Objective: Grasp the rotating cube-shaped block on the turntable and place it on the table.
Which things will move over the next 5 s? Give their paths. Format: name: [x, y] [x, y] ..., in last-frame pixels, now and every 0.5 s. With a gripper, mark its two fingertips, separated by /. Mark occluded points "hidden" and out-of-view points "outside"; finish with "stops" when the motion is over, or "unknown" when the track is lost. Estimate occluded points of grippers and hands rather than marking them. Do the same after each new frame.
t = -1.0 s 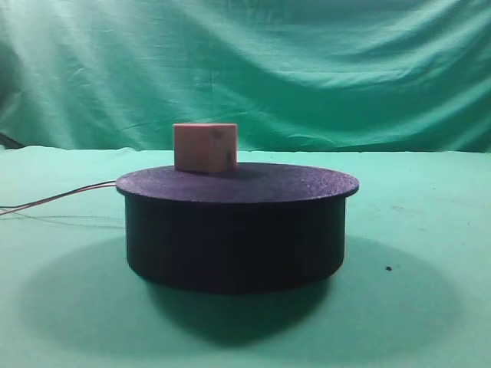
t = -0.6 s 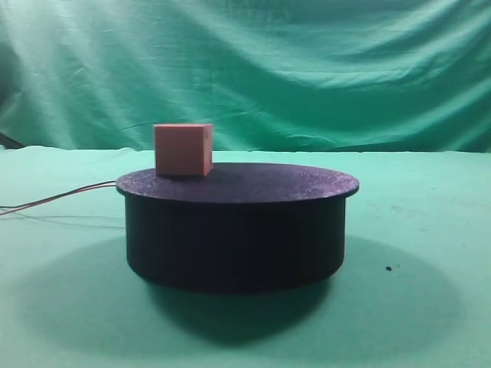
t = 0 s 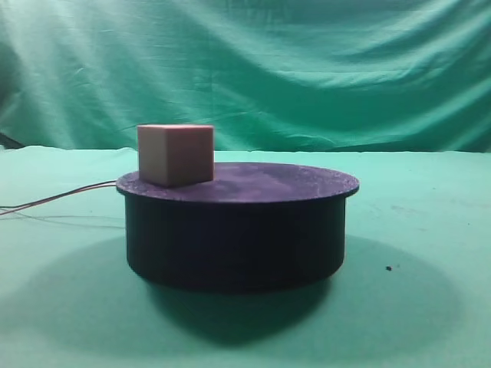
pink cube block: [176, 155] [202, 159] [252, 161] [285, 157] [300, 153] [336, 147] [431, 140] [466, 197] [469, 228] stops
black robot gripper: outside outside outside outside [302, 96]/[371, 113] [316, 134]/[379, 140] [416, 139]/[454, 139] [436, 172]/[460, 163] outside outside outside

